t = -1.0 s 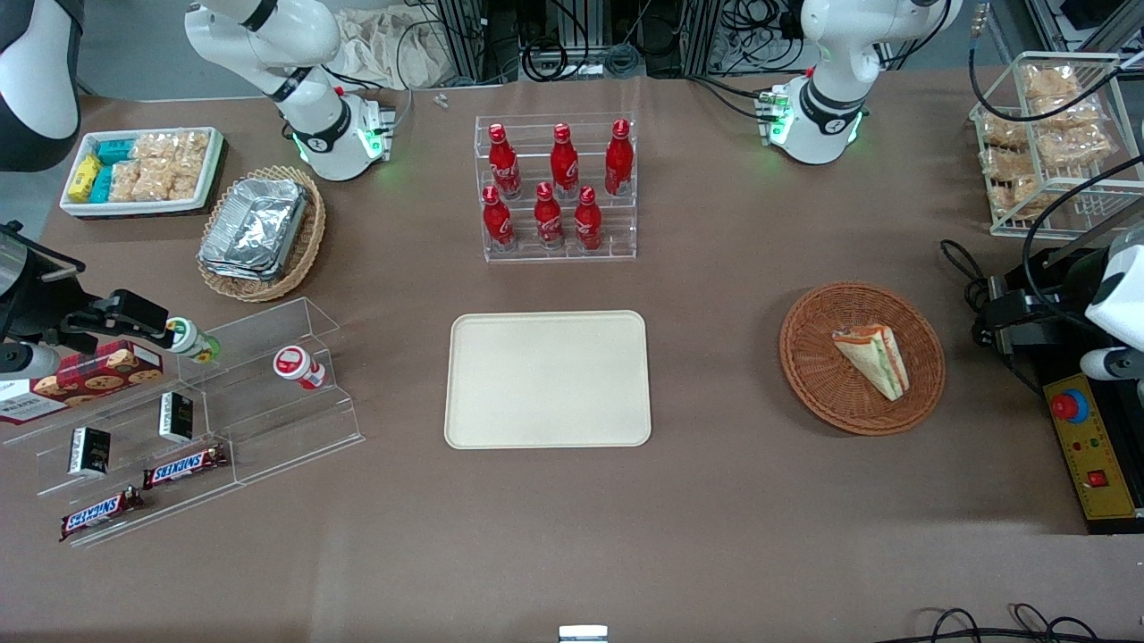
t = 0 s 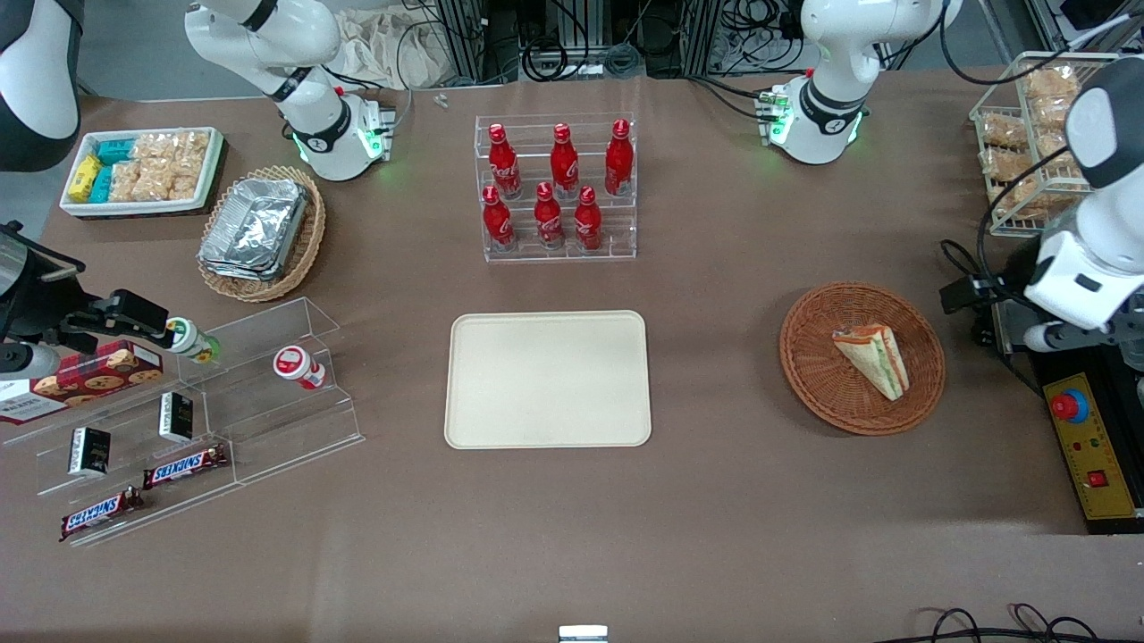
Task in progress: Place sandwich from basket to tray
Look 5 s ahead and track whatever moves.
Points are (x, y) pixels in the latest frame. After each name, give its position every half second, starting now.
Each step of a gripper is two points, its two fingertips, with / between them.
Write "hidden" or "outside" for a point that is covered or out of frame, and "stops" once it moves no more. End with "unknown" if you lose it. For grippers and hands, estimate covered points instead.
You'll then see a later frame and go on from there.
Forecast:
wrapped triangular sandwich: (874, 359) (874, 359) (874, 359) (874, 359) (874, 359) (879, 356) (887, 351) (895, 346) (820, 341) (724, 341) (652, 379)
gripper: (947, 309)/(1012, 299) (900, 310)/(953, 297) (877, 336)/(922, 317) (869, 350)/(909, 328) (862, 357)/(896, 333) (873, 352)/(883, 344) (920, 333)/(926, 327) (917, 326)/(924, 321) (818, 319)/(827, 317) (718, 311)/(725, 311) (647, 350)/(653, 350)

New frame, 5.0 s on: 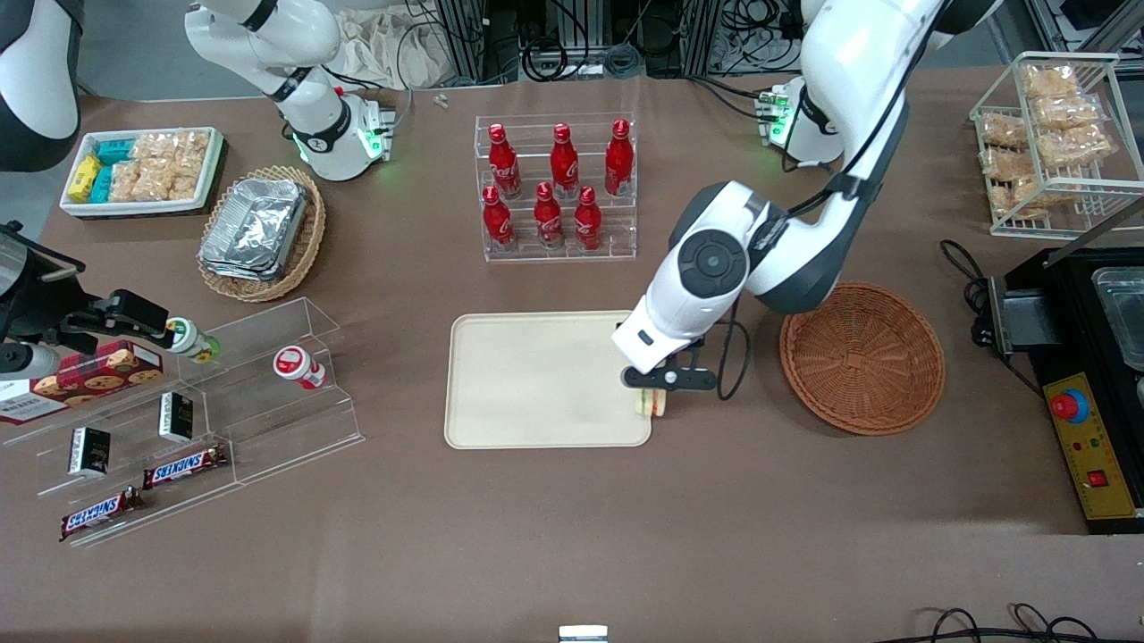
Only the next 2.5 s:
wrapped triangular sandwich: (652, 379) (615, 388) stops
gripper: (647, 350)/(653, 350) (613, 365)/(619, 365) (607, 366)/(629, 367) (631, 354)/(684, 351) (765, 334)/(828, 335) (906, 328)/(977, 326)

